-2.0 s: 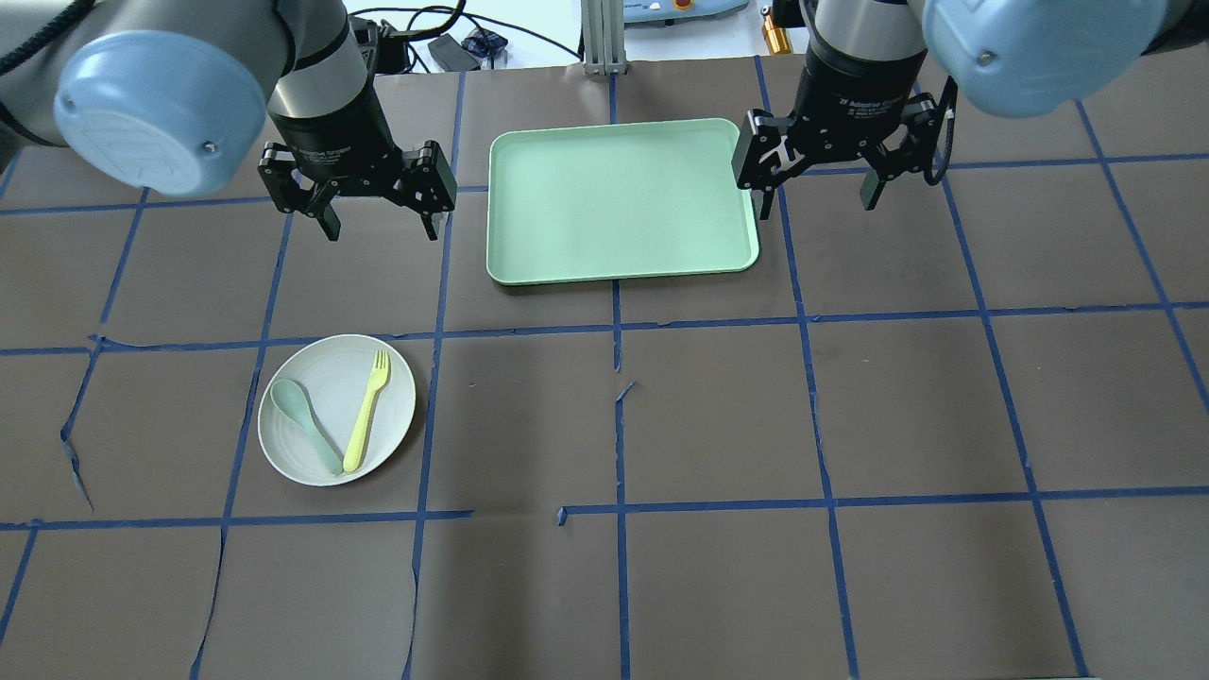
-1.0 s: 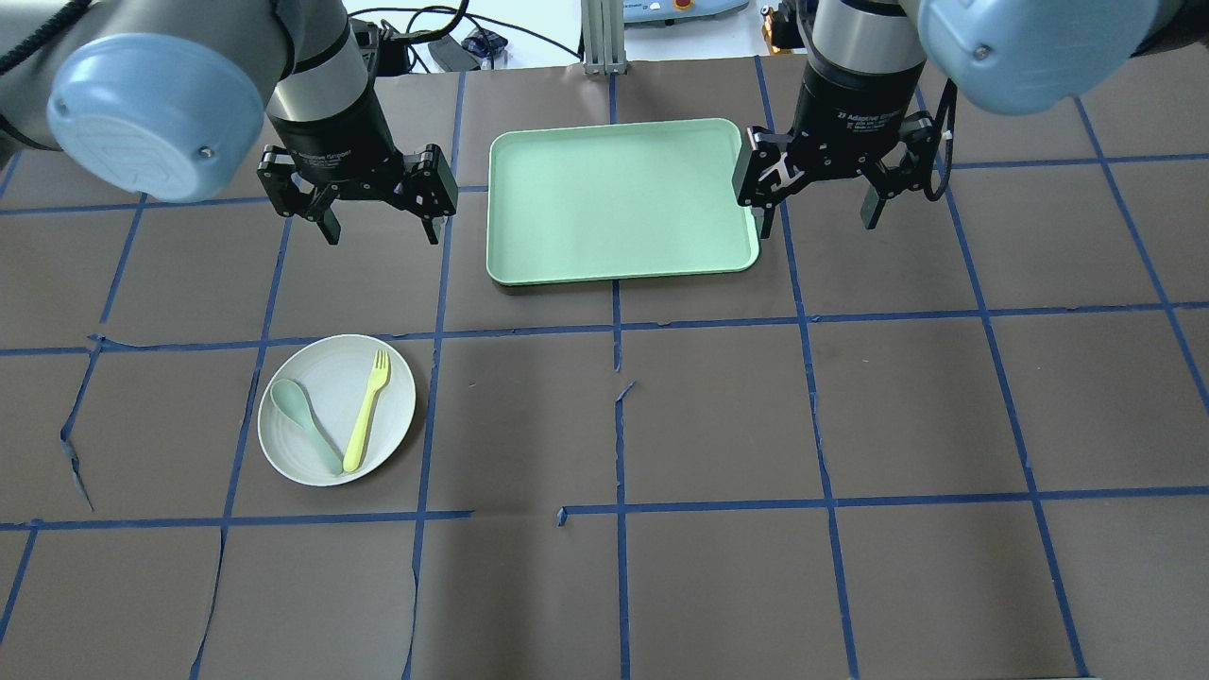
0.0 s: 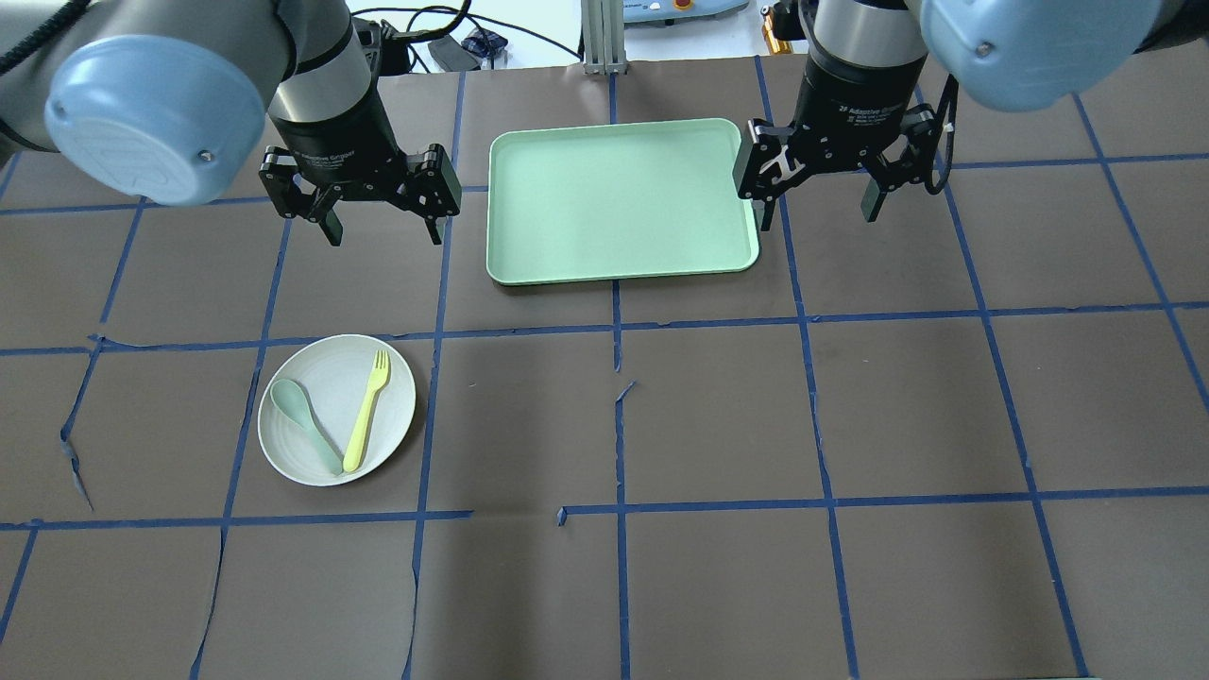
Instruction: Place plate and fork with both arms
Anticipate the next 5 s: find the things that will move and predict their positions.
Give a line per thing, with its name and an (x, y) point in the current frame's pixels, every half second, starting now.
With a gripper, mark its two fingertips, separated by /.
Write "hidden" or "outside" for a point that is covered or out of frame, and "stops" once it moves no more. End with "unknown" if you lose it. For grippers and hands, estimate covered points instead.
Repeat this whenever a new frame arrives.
white round plate: (336, 410) (336, 410) (336, 410) (336, 410) (336, 410) (336, 410) (336, 411) (330, 407) (339, 368) (384, 279) (489, 200)
yellow plastic fork: (366, 410) (366, 410) (366, 410) (366, 410) (366, 410) (366, 410) (366, 411) (358, 410) (366, 376) (411, 288) (511, 209)
pale green spoon: (306, 423) (306, 423) (306, 423) (306, 423) (306, 423) (306, 423) (305, 424) (297, 417) (304, 372) (350, 285) (455, 208)
robot's left gripper: (344, 240)/(436, 238) (340, 239)/(431, 237) (285, 282)/(373, 270) (227, 368)/(306, 344) (217, 434)/(282, 408) (235, 465)/(282, 446) (246, 472)/(286, 455) (262, 462)/(272, 459) (240, 400)/(243, 399) (277, 314)/(280, 313) (423, 230)/(425, 228)

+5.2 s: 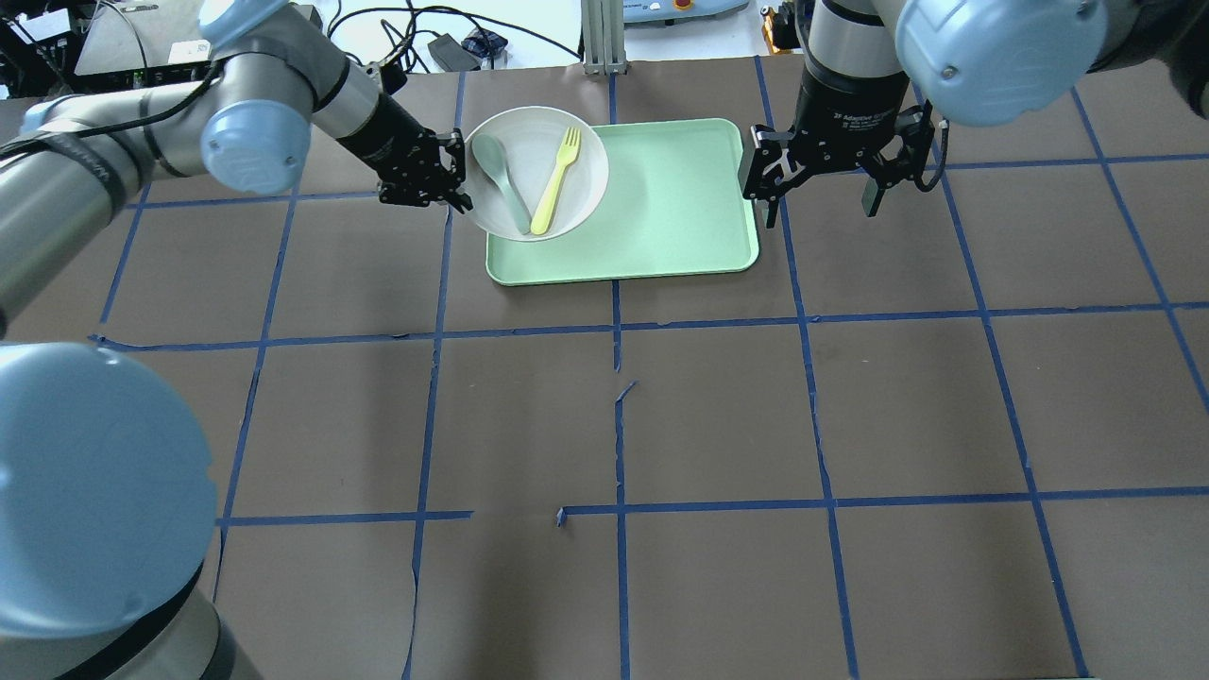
white round plate: (535, 172) (595, 172) (612, 190) stops
yellow plastic fork: (555, 181) (615, 181) (633, 197) (633, 200) (633, 200) (633, 200) (633, 200) (633, 200) (633, 200) (632, 200) (626, 187)
pale green spoon: (501, 181) (563, 181) (584, 197) stops
robot's left gripper: (465, 208)/(468, 207) (534, 203)/(536, 202) (550, 217)/(553, 216) (530, 220)/(561, 202) (417, 203)/(479, 192) (358, 226)/(423, 224) (356, 241)/(422, 239) (358, 248)/(423, 247) (358, 249)/(423, 247) (355, 248)/(421, 247) (346, 245)/(412, 245)
robot's right gripper: (773, 221)/(864, 211) (769, 223)/(859, 214) (766, 223)/(854, 214) (747, 189)/(831, 186) (701, 146)/(772, 153) (653, 130)/(712, 145) (637, 146)/(673, 160) (617, 171)/(651, 188) (618, 183)/(649, 198) (627, 197)/(648, 206) (632, 181)/(640, 185)

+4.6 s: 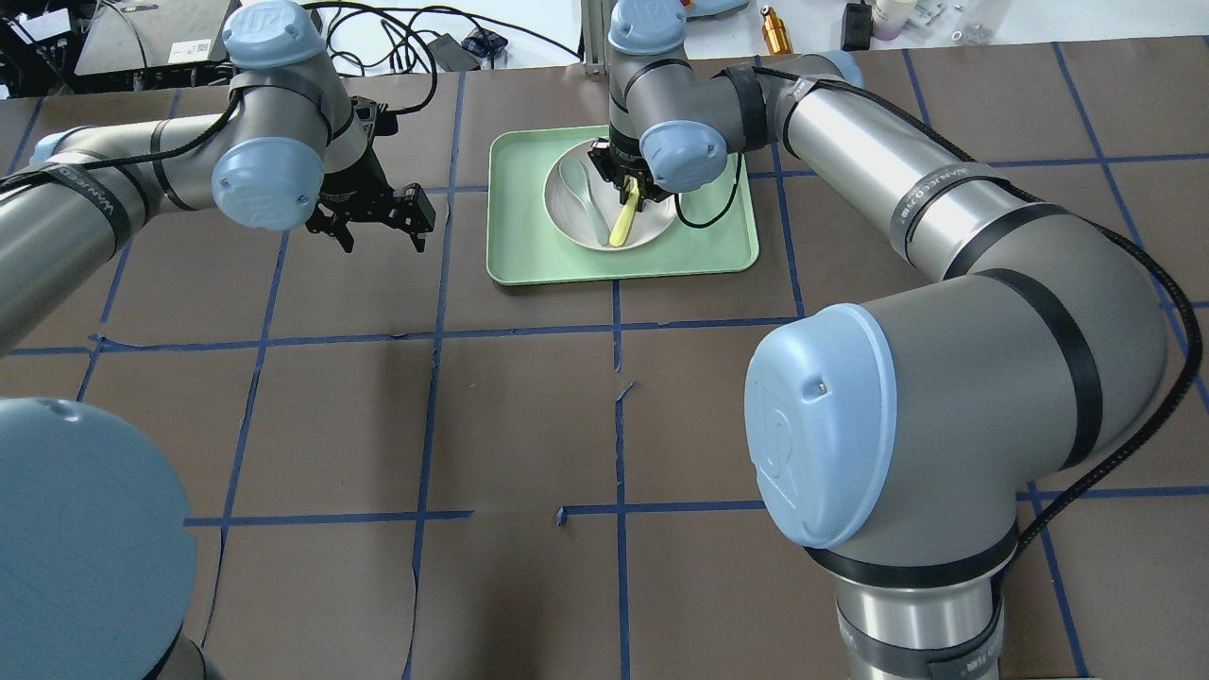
yellow plastic fork: (631, 200) (636, 183) (691, 173) (705, 200) stops
robot's left gripper: (353, 248)/(419, 247) (344, 244)/(411, 244) (342, 240)/(409, 240) (347, 246)/(414, 246) (342, 238)/(411, 238) (311, 239)/(387, 242) (288, 240)/(374, 242) (313, 253)/(403, 251) (320, 263)/(413, 262) stops
robot's right gripper: (629, 197)/(645, 204) (633, 174)/(642, 177) (691, 169)/(701, 170) (701, 197)/(711, 196) (697, 196)/(732, 192) (738, 183)/(808, 172) (777, 196)/(863, 184) stops

